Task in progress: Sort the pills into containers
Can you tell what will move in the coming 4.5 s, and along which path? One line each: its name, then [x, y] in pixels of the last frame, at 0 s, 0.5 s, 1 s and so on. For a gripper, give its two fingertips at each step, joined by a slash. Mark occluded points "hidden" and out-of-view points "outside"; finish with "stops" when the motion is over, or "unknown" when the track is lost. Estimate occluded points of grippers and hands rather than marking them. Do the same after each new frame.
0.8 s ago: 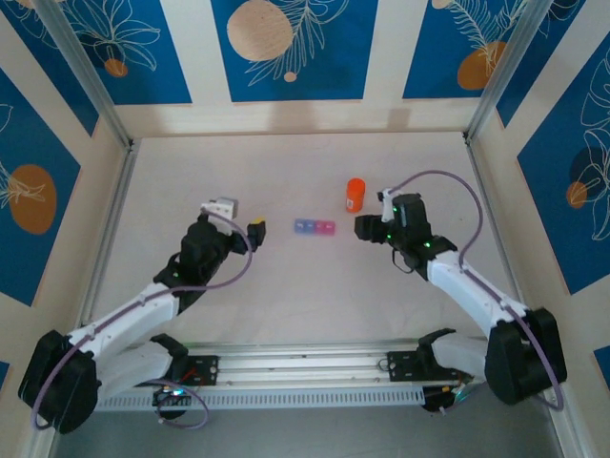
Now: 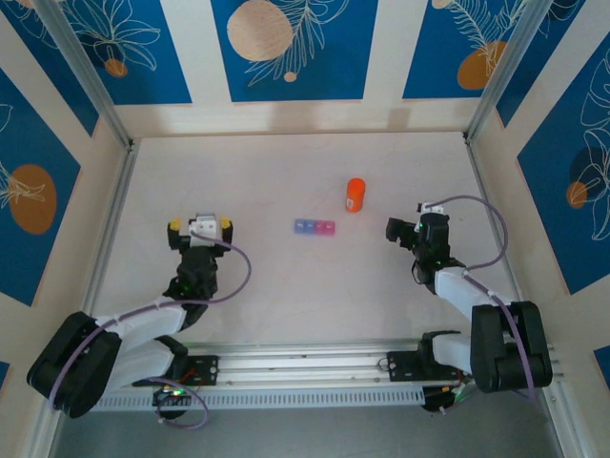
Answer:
robot's right gripper: [397, 221]/[429, 227] [406, 214]/[437, 225] [405, 212]/[436, 220] [386, 216]/[418, 215] [392, 208]/[423, 208] [388, 211]/[418, 211] stops

